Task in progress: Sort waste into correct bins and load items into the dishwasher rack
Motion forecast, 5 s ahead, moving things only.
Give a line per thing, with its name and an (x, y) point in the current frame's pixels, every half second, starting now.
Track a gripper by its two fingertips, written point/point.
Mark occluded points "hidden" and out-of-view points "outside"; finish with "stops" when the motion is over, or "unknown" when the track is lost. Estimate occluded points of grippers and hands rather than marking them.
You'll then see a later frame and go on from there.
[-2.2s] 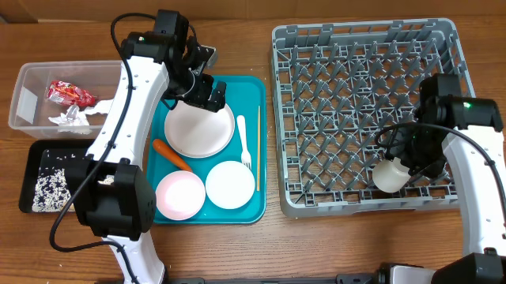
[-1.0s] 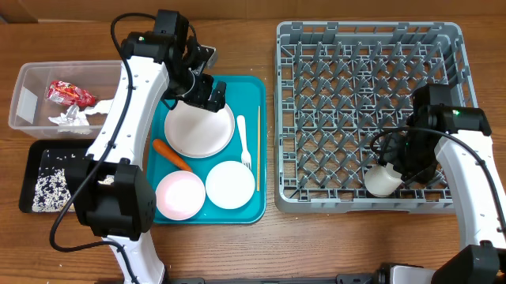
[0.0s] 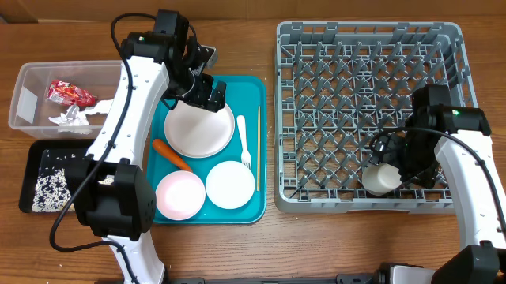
pink plate: (199, 125) (199, 125) (199, 125) (199, 125) (199, 125) (199, 125) (199, 125) (199, 125) (204, 125) (212, 127) (211, 109)
robot's left gripper: (189, 97)/(223, 105) (189, 97)/(223, 105) (189, 97)/(223, 105) (189, 96)/(224, 103) (179, 98)/(216, 103) (162, 98)/(197, 98) (165, 118)/(199, 119) (158, 128)/(191, 128) (171, 131)/(192, 130) (181, 129)/(181, 129) (177, 106)/(177, 106)
robot's right gripper: (372, 165)/(408, 179) (377, 161)/(410, 173) (358, 149)/(382, 155) (353, 149)/(376, 154) stops

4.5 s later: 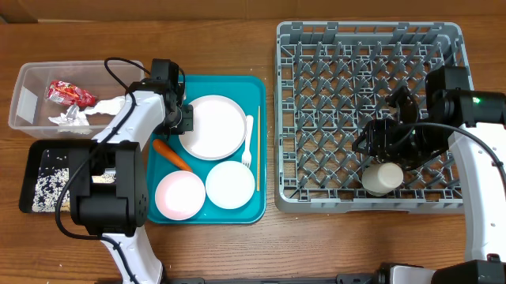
pink plate: (212, 127) (211, 109) (233, 92) (271, 104) (290, 113) (296, 117) (298, 116) (301, 118) (304, 116) (350, 92) (397, 69)
robot's left gripper: (181, 129)/(181, 129) (177, 106)/(177, 106) (196, 86)/(196, 86) (237, 96)/(237, 96) (254, 103)/(254, 103) (259, 105)/(259, 105) (261, 104)/(261, 104) (263, 105)/(266, 106) (265, 97)/(295, 98) (243, 80)/(273, 77) (232, 79)/(265, 75)
robot's right gripper: (353, 150)/(379, 155) (353, 149)/(379, 154) (344, 127)/(363, 129) (341, 120)/(357, 120) (337, 118)/(354, 117) (326, 120)/(344, 115) (331, 116)/(340, 114) (338, 113)/(338, 113) (340, 108)/(340, 108) (382, 96)/(382, 96) (454, 64)/(454, 64)

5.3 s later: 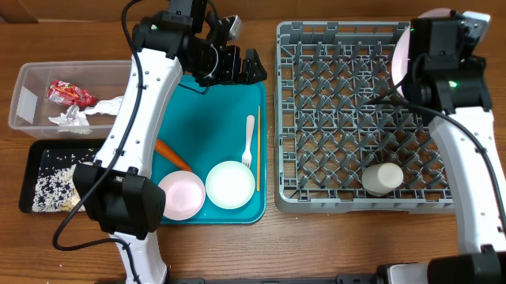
pink plate: (425, 54) (422, 65) (418, 73) (415, 76) (413, 80) (410, 82) stops
robot's left gripper: (232, 79)/(265, 75) (232, 79)/(265, 75) (232, 79)/(265, 75) (232, 79)/(265, 75) (232, 79)/(265, 75) (232, 79)/(265, 75) (232, 79)/(265, 75) (232, 79)/(265, 75) (222, 101)/(257, 93) (204, 136)/(234, 137) (206, 163)/(230, 167)
robot's right gripper: (465, 69)/(465, 69) (456, 76)/(456, 76) (448, 75)/(448, 75) (449, 66)/(449, 66) (442, 77)/(442, 77) (426, 76)/(457, 71) (388, 92)/(427, 89) (326, 149)/(360, 148) (323, 156)/(356, 157) (325, 156)/(358, 157) (326, 156)/(360, 157)

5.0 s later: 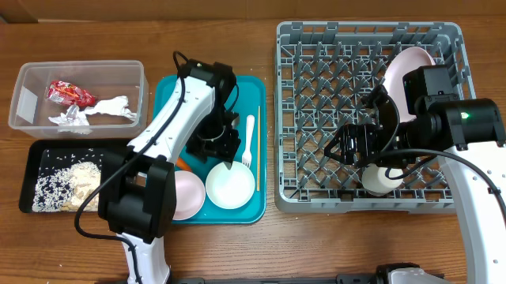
white bowl: (230, 185) (230, 185) (233, 184) (240, 148) (284, 150) (299, 151) (306, 153) (314, 155) (323, 155) (323, 143) (351, 111)
robot's left gripper: (206, 163)/(230, 167) (206, 174)/(227, 179) (212, 183)/(213, 183) (218, 150)/(218, 150) (270, 148)/(270, 148) (279, 151)/(279, 151) (284, 153)/(284, 153) (293, 157)/(293, 157) (298, 155)/(304, 155) (306, 129)/(335, 127) (278, 93)/(306, 84)
robot's right gripper: (326, 156)/(360, 157) (326, 156)/(360, 157) (326, 154)/(360, 154) (326, 153)/(360, 153) (325, 144)/(355, 145) (325, 148)/(348, 149) (328, 145)/(344, 146) (333, 146)/(339, 146) (343, 146)/(343, 146) (344, 139)/(345, 139) (366, 124)/(366, 124)

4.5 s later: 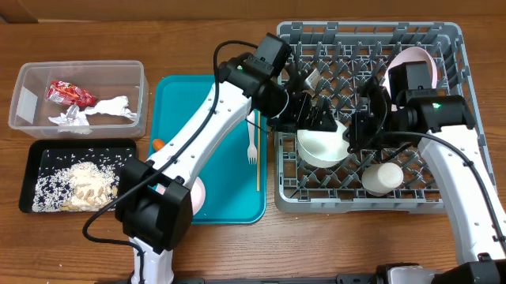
white bowl: (323, 143) (351, 111) (379, 79) (381, 59) (370, 53) (347, 63) (341, 67) (336, 70) (330, 74) (318, 91) (315, 95)
robot's left gripper: (306, 129)/(335, 127) (278, 93)/(306, 84) (204, 69)/(229, 51) (172, 67)/(199, 49) (146, 70)/(180, 54) stops
robot's right gripper: (344, 139)/(345, 139) (366, 124)/(366, 124) (406, 83)/(406, 83) (418, 51)/(418, 51) (364, 48)/(365, 48) (351, 56)/(351, 56) (350, 56)/(350, 56) (343, 61)/(343, 61) (325, 67)/(326, 65) (314, 77)/(325, 57) (295, 76)/(311, 56)

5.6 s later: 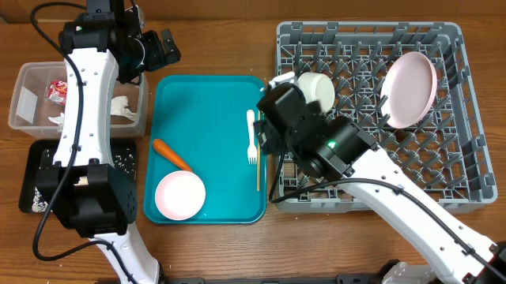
pink bowl: (180, 195) (180, 195) (180, 195) (180, 195) (180, 195) (180, 195) (180, 195) (183, 192) (190, 184) (196, 178) (208, 173)
orange carrot: (172, 155) (172, 155) (172, 155) (172, 155) (172, 155) (172, 155) (172, 155) (173, 152) (177, 143) (188, 122) (204, 100)
robot's left gripper: (144, 70)/(178, 54) (144, 71)/(178, 54) (147, 95)/(182, 77) (169, 131)/(187, 126) (167, 163)/(177, 161) (156, 199)/(177, 193) (143, 196)/(171, 183) (146, 198)/(175, 184) (165, 195)/(174, 190) (177, 194)/(177, 194) (182, 185)/(183, 185)
robot's right gripper: (265, 131)/(301, 117) (253, 167)/(289, 154) (259, 177)/(299, 163) (260, 179)/(300, 165) (262, 181)/(303, 168) (262, 181)/(302, 168) (263, 182)/(303, 168) (263, 184)/(303, 170) (262, 184)/(303, 170) (259, 181)/(299, 167) (253, 172)/(294, 162)

